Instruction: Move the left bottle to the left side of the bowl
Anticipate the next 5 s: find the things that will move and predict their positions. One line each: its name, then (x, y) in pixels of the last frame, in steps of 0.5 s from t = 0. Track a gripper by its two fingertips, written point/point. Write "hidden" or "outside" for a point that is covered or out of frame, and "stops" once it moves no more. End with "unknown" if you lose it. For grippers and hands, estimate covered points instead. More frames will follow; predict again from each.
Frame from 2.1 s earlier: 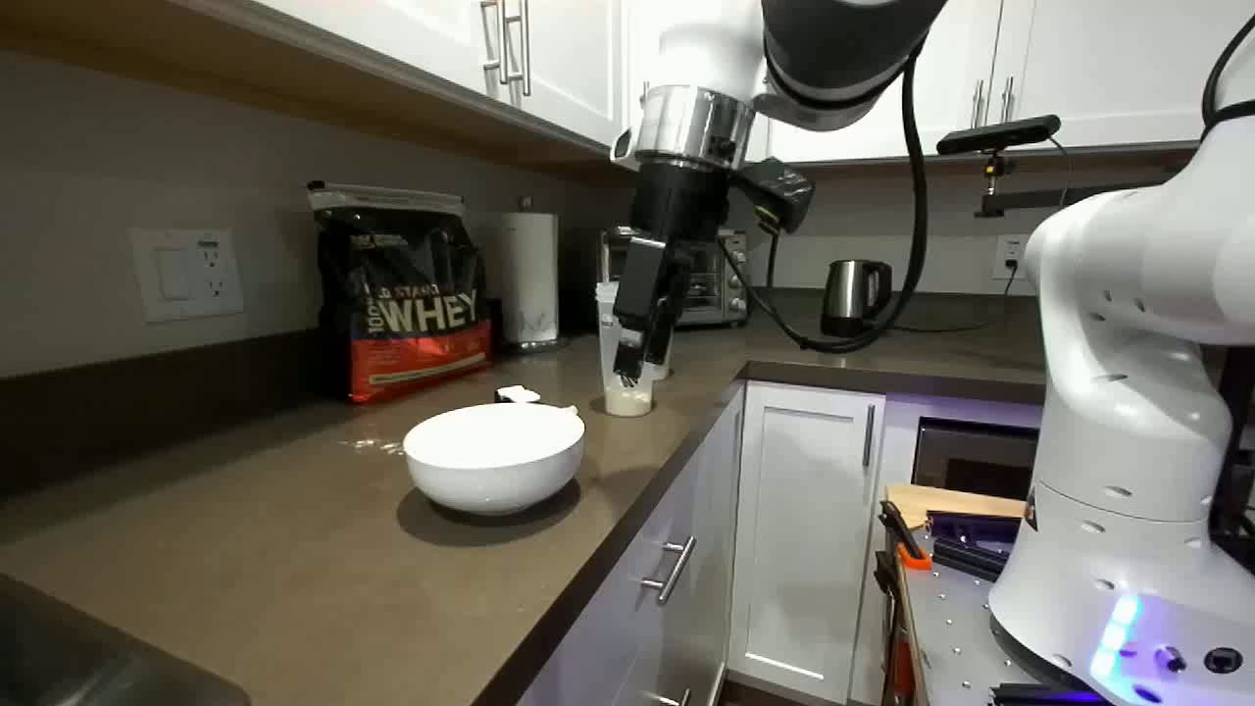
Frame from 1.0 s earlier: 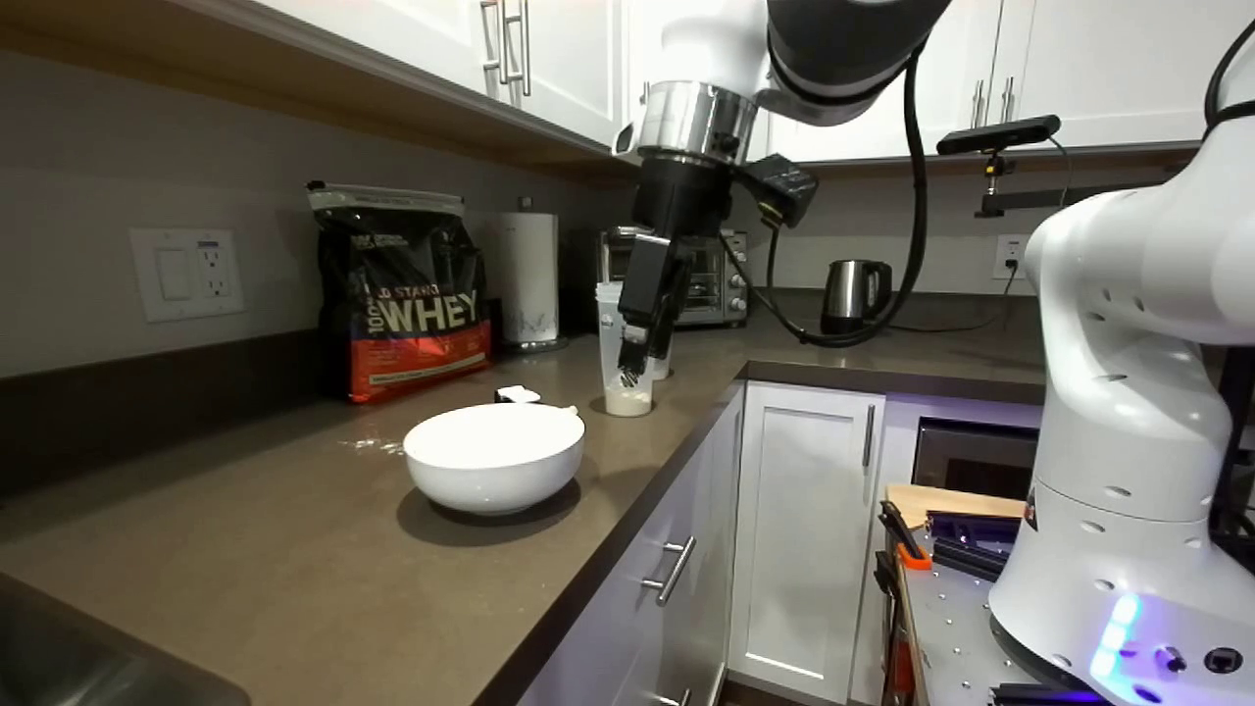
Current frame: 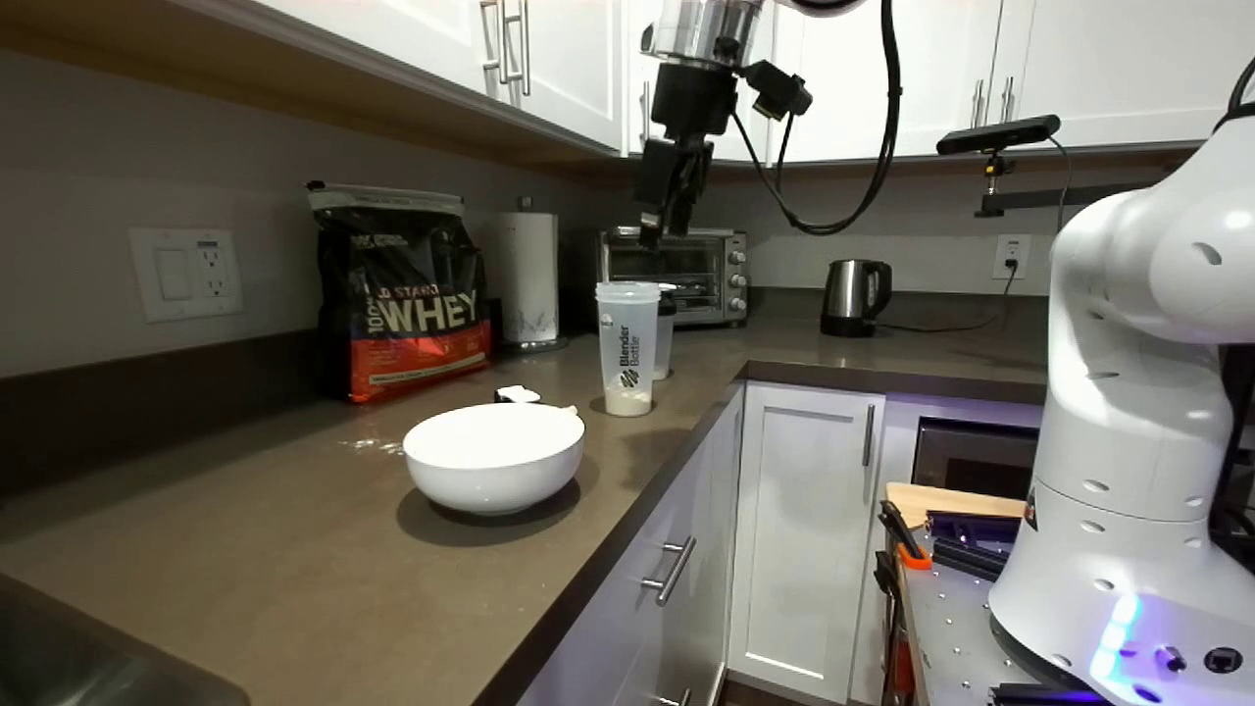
gripper: (677, 237)/(649, 250) (683, 218)/(648, 225) (691, 220)/(652, 223) (690, 254)/(649, 259) (670, 271)/(629, 277) (673, 275)/(631, 281) (670, 290)/(635, 293) (658, 301)/(625, 303) (660, 302)/(624, 304) (661, 305)/(634, 306) (651, 307)/(644, 308)

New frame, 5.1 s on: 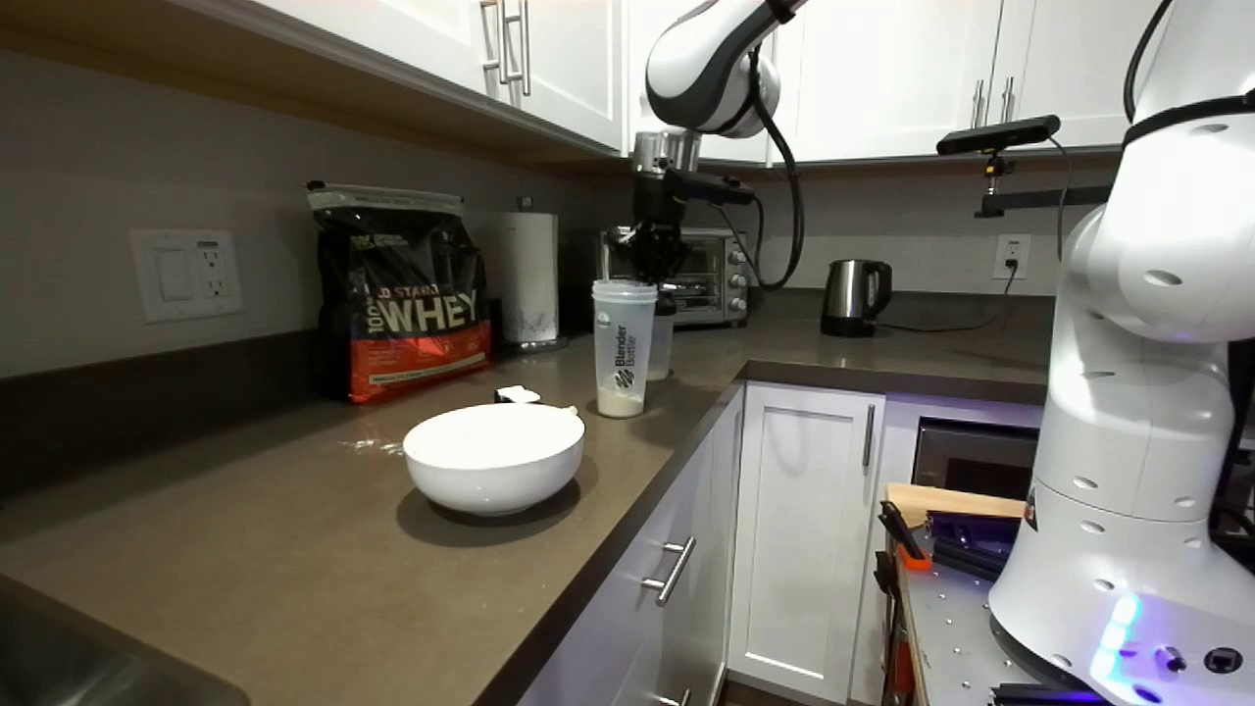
large translucent shaker bottle without lid: (624, 347) (621, 346) (616, 326) (579, 297) (527, 284) (480, 278) (423, 279) (390, 312) (378, 345) (366, 377) (357, 404)
gripper: (649, 308)/(645, 308) (647, 307)/(643, 308) (641, 284)/(637, 284) (604, 253)/(600, 253) (555, 237)/(550, 237) (514, 229)/(509, 229) (461, 225)/(455, 225) (433, 259)/(426, 258) (419, 286)/(413, 286) (410, 309)/(404, 309) (401, 330)/(395, 331)

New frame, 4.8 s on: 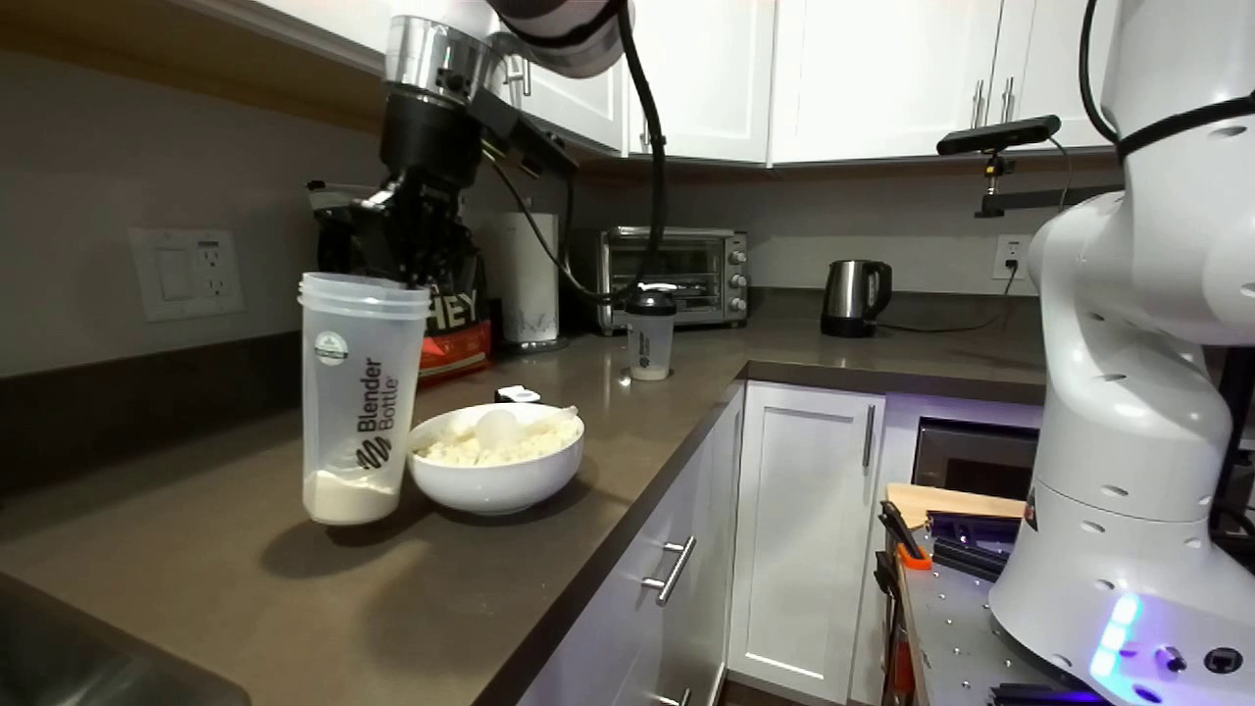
large translucent shaker bottle without lid: (359, 396) (354, 415) (349, 434) (348, 453) (350, 471) (351, 486) stops
gripper: (404, 324)/(398, 324) (396, 339)/(390, 339) (391, 346)/(385, 348) (378, 363)/(373, 366) (379, 373)/(374, 376) (391, 392)/(376, 405) (402, 385)/(365, 417) (401, 364)/(362, 392) (409, 330)/(372, 351) (410, 287)/(372, 300) (412, 243)/(367, 248)

